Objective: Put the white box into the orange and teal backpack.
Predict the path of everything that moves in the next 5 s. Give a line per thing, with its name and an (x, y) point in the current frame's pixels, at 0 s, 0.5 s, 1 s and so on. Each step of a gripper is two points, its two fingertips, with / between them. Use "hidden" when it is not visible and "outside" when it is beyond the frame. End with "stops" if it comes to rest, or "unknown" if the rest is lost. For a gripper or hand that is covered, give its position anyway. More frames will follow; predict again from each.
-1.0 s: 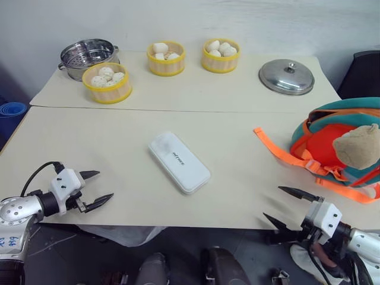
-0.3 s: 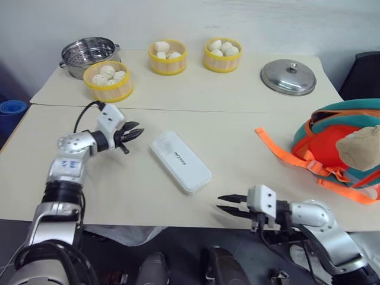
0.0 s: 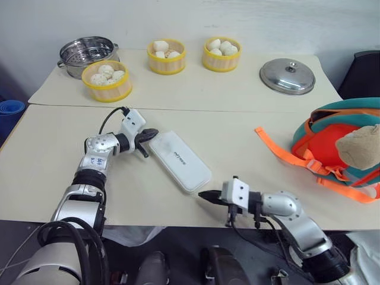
white rectangular box: (180, 162) (187, 165) (194, 169) (194, 172) (192, 172) (192, 171) (199, 179) (203, 183) (196, 170) (164, 148) (123, 119)
orange and teal backpack: (346, 144) (346, 144) (346, 144) (346, 144) (346, 144) (346, 144) (346, 144) (346, 143) (343, 140) (314, 138) (262, 154)
tan plush bear keychain: (360, 147) (360, 147) (360, 147) (360, 147) (360, 147) (360, 147) (360, 147) (358, 144) (343, 132) (271, 115) (220, 157)
left gripper: (158, 131)/(159, 132) (157, 150)/(157, 152) (148, 168)/(150, 171) (142, 169)/(150, 170) (161, 172)/(169, 164) (176, 172)/(183, 167) (182, 181)/(188, 181) (182, 186)/(188, 188) (176, 174)/(181, 176) (150, 155)/(155, 156) (114, 130)/(117, 130)
right gripper: (198, 194)/(198, 195) (215, 184)/(215, 186) (232, 176)/(232, 177) (234, 174)/(234, 175) (229, 172)/(229, 174) (232, 174)/(231, 178) (290, 186)/(274, 198) (354, 186)/(326, 199) (331, 157)/(317, 162) (266, 150)/(258, 154) (238, 195)/(231, 201)

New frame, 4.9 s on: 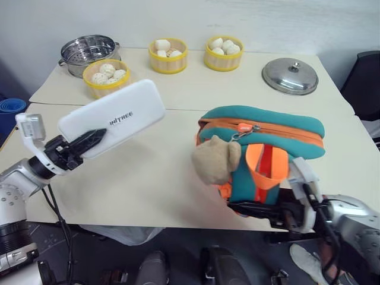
white rectangular box: (112, 119) (168, 119) (188, 97) (207, 102) (220, 105) hidden hidden hidden hidden hidden hidden
orange and teal backpack: (260, 156) (272, 147) (280, 147) (281, 151) (286, 146) (290, 145) (286, 145) (283, 144) (282, 143) (280, 140) (279, 141)
tan plush bear keychain: (216, 160) (240, 148) (246, 145) (244, 152) (247, 147) (253, 143) (254, 150) (250, 148) (252, 148) (236, 115) (195, 129)
left gripper: (104, 130)/(107, 129) (152, 128)/(156, 130) (166, 109)/(171, 110) (182, 112)/(187, 114) (197, 111)/(201, 114) (239, 121)/(239, 127) (263, 118)/(257, 143) (225, 120)/(218, 152) (245, 127)/(239, 163) (224, 106)/(227, 118) (189, 123)/(191, 132)
right gripper: (235, 198)/(227, 205) (254, 180)/(248, 185) (260, 181)/(254, 186) (259, 188)/(253, 193) (265, 186)/(259, 191) (265, 181)/(259, 186) (264, 179)/(258, 183) (259, 174)/(253, 178) (257, 172)/(250, 176) (255, 166)/(249, 170) (262, 167)/(256, 171)

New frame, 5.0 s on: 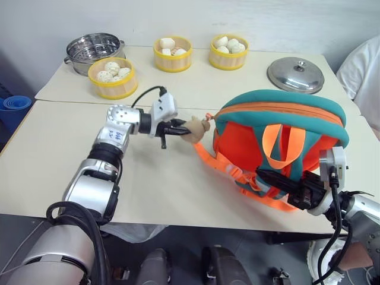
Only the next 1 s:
tan plush bear keychain: (195, 129) (203, 156) (204, 155)
left gripper: (189, 123)/(191, 132) (182, 151)/(184, 167) (140, 169)/(144, 194)
right gripper: (262, 167)/(256, 171) (280, 159)/(274, 162) (322, 170)/(308, 194)

